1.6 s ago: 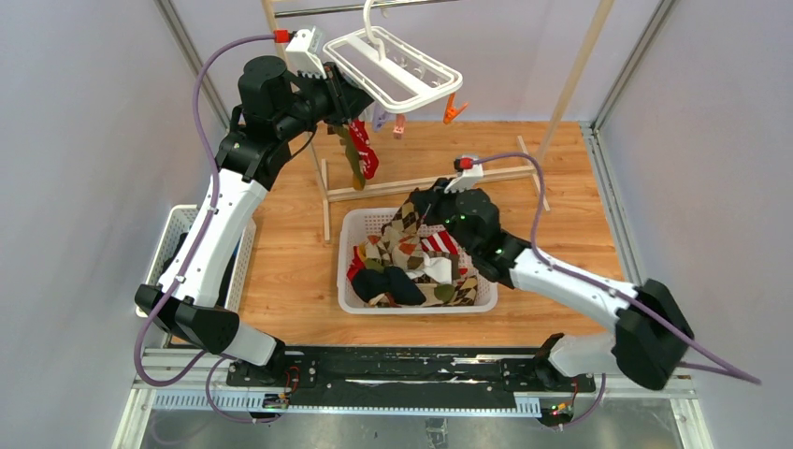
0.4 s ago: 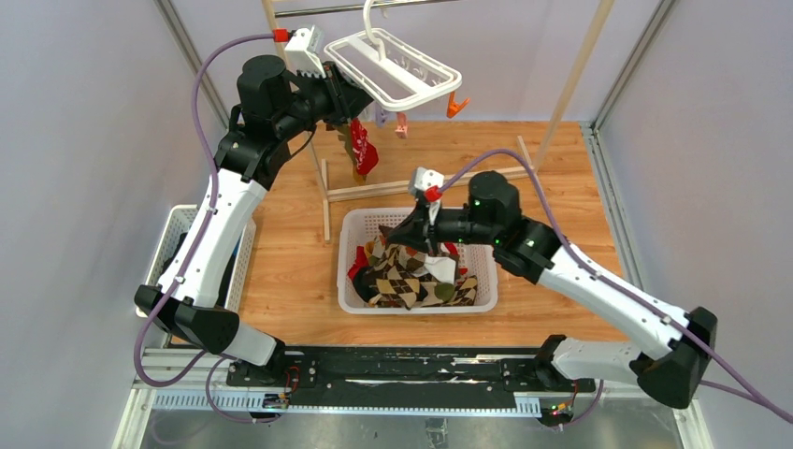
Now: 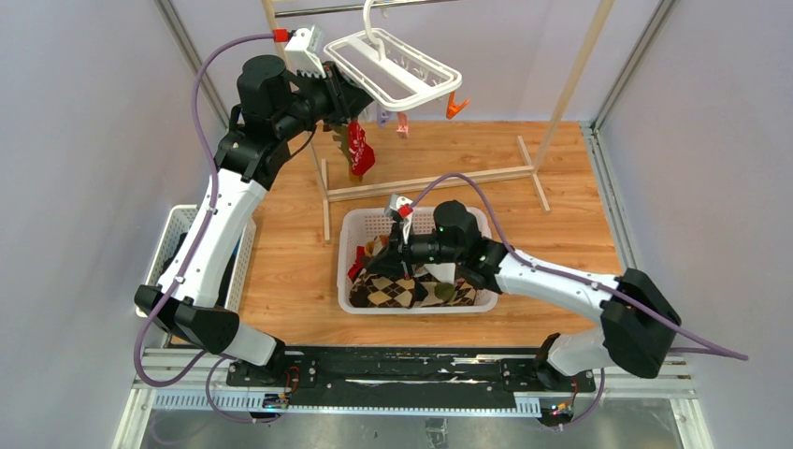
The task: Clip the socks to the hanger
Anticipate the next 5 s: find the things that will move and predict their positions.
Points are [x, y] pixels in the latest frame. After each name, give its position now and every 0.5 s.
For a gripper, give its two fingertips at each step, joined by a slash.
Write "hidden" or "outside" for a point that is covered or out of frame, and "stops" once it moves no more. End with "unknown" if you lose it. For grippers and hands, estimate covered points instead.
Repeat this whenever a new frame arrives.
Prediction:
brown argyle sock: [390, 285] [388, 280] [387, 277] [387, 277] [386, 276] [385, 273] [384, 270] [384, 270] [385, 269] [386, 268] [389, 253]
robot's right gripper: [367, 267]/[367, 266] [383, 265]/[389, 258] [397, 272]/[415, 266] [394, 276]/[407, 274] [393, 270]/[393, 270] [383, 245]/[383, 245] [384, 234]/[384, 233] [383, 233]/[401, 225] [386, 270]/[401, 270] [383, 252]/[390, 255] [385, 246]/[385, 246]

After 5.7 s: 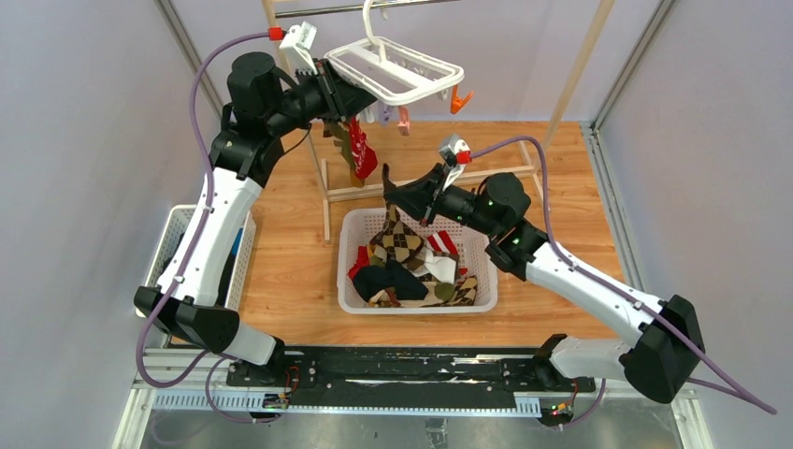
brown argyle sock: [394, 233] [377, 184] [374, 198] [367, 165] [382, 162] [395, 196] [414, 231] [435, 241] stops
robot's right gripper: [385, 192]/[386, 192] [372, 156]/[372, 156] [374, 157]/[374, 157] [375, 143]/[375, 143] [384, 132]/[384, 131] [398, 169]/[398, 169] [453, 220]/[453, 220] [486, 237]/[486, 237] [485, 249]/[496, 253] [490, 246]/[494, 248] [491, 241]/[498, 245]

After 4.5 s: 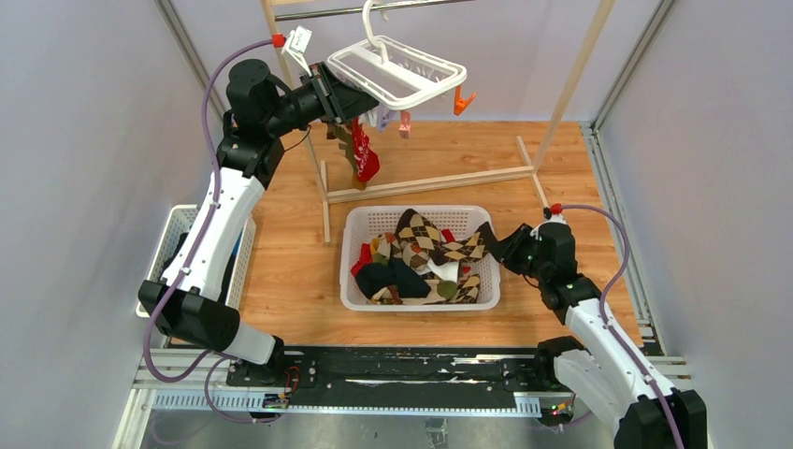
brown argyle sock: [440, 239] [437, 240] [435, 241] [433, 241] [431, 241] [430, 241] [428, 237] [419, 223] [409, 237] [410, 246] [410, 244]
robot's right gripper: [491, 246]/[495, 248] [491, 240]/[498, 244] [490, 224]/[500, 227] [473, 248]/[486, 248] [473, 254]/[488, 255] [477, 242]/[483, 242] [472, 230]/[472, 230] [430, 186]/[430, 186] [410, 184]/[410, 184] [414, 225]/[415, 225] [417, 226]/[425, 221]

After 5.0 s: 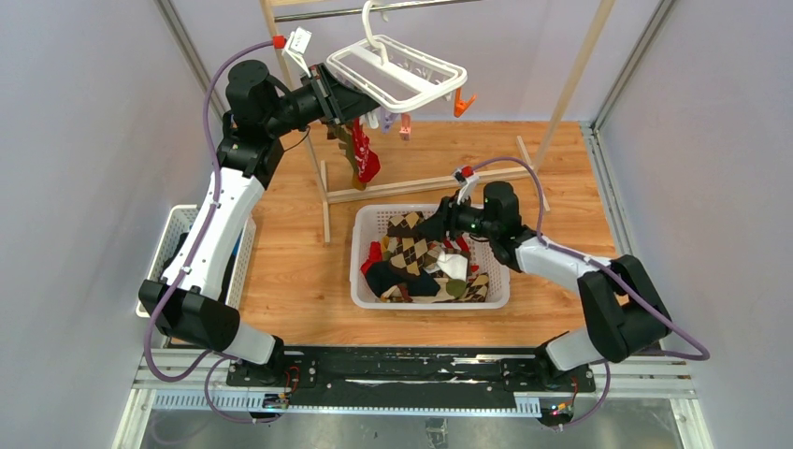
brown argyle sock: [410, 244] [410, 243] [410, 243] [410, 243] [410, 243] [408, 247] [399, 234] [400, 226] [414, 221] [409, 202] [379, 189]
robot's right gripper: [417, 226]/[425, 221] [426, 232]/[436, 205] [417, 242]/[416, 216] [413, 228]/[412, 214] [410, 226]/[409, 222] [398, 216]/[398, 215] [387, 179]/[387, 178] [427, 206]/[427, 206] [444, 208]/[445, 208] [420, 163]/[420, 164] [380, 154]/[380, 154]

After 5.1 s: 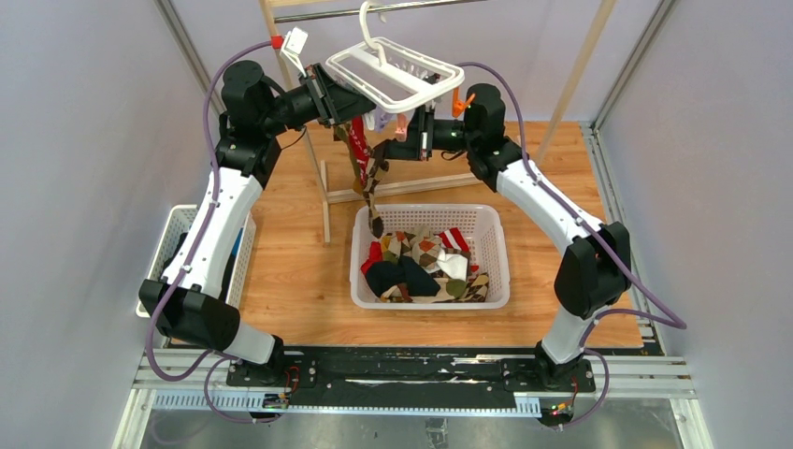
brown argyle sock: [375, 187] [393, 211] [401, 217] [394, 201] [377, 196] [372, 181] [387, 203] [404, 230] [408, 237] [405, 239] [402, 242]
robot's right gripper: [379, 154]/[379, 154] [416, 190]/[416, 191] [431, 211]/[432, 211] [406, 185]/[406, 185] [378, 174]/[378, 174] [369, 156]/[369, 156] [387, 208]/[387, 207] [445, 214]/[445, 213] [430, 250]/[430, 249] [387, 262]/[388, 262] [362, 267]/[362, 266]

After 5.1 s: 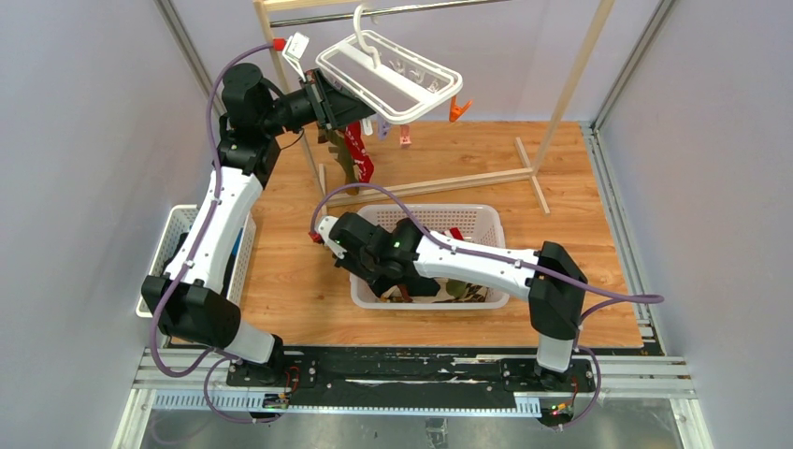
brown argyle sock: [401, 242] [397, 244] [391, 246] [384, 247] [382, 248] [382, 248] [382, 246] [384, 241] [386, 240] [398, 231] [409, 223]
robot's right gripper: [360, 269]/[360, 269] [347, 281]/[358, 259] [368, 263]/[385, 235] [376, 273]/[385, 241] [369, 286]/[370, 252] [368, 284]/[366, 253] [357, 267]/[357, 249] [357, 251]/[358, 238] [363, 242]/[363, 237] [368, 210]/[368, 210] [387, 183]/[388, 182]

